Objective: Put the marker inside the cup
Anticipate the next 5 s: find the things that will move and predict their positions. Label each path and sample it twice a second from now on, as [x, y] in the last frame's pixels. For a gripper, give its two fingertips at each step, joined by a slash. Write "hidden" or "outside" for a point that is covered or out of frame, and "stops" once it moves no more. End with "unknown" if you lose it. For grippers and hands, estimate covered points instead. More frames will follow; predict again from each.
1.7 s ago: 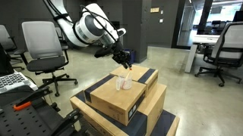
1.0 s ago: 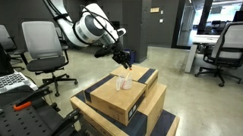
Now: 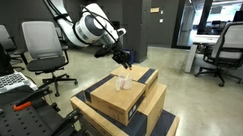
gripper: [130, 68]/[127, 68] [130, 68]/[127, 68] [130, 68]/[127, 68] [132, 66]/[126, 67] [138, 58]/[128, 60] [140, 53]/[129, 56] [139, 53]/[128, 55] [138, 50]/[128, 51] [136, 51]/[125, 51] stops

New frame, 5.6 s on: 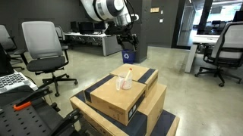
gripper: [135, 51]/[125, 50] [132, 52]/[122, 51] [127, 56]/[117, 53] [128, 54]/[116, 51] [125, 52]/[113, 49] [125, 51]/[113, 48] [123, 53]/[110, 50] [120, 54]/[107, 49] stops

